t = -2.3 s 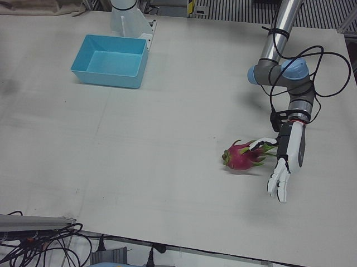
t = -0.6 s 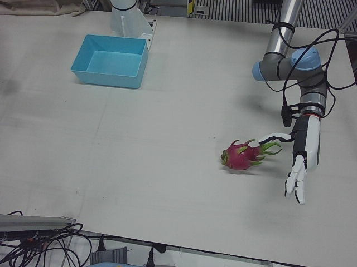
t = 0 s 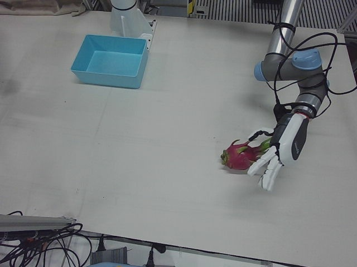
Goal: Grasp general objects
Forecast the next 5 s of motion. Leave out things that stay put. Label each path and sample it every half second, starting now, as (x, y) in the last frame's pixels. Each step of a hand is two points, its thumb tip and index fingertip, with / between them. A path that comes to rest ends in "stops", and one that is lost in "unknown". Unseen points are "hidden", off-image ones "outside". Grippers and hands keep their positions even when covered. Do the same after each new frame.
white five-fingered robot hand: (249, 140)/(249, 174) (219, 124)/(210, 165) (220, 122)/(210, 167) (229, 125)/(221, 171) (232, 125)/(227, 174) (234, 126)/(231, 176) (233, 131)/(229, 178) (232, 135)/(226, 180) (229, 139)/(223, 180) (228, 142)/(221, 179) (232, 143)/(222, 175)

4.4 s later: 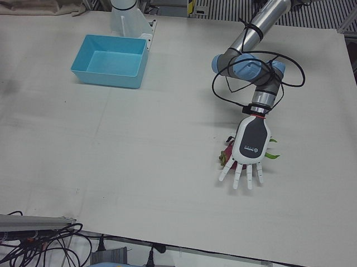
pink dragon fruit: (242, 155) (243, 154) (243, 153) (235, 140) (226, 127) (207, 108) (177, 81) (148, 55) (127, 34) (111, 16) (109, 16)
white five-fingered robot hand: (227, 141)/(220, 180) (231, 143)/(222, 176) (235, 144)/(223, 172) (227, 129)/(215, 158) (219, 114)/(207, 143) (203, 94)/(187, 119) (180, 69)/(157, 87) (157, 44)/(126, 54) (139, 25)/(106, 30) (124, 9)/(92, 11) (119, 8)/(82, 12)

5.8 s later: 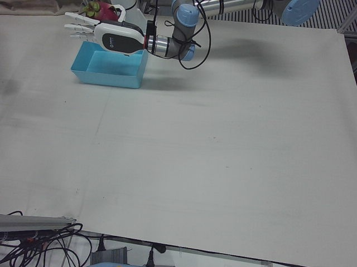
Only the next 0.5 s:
pink dragon fruit: (105, 14) (114, 44)
white five-fingered robot hand: (112, 7)/(65, 13) (121, 3)/(65, 11)

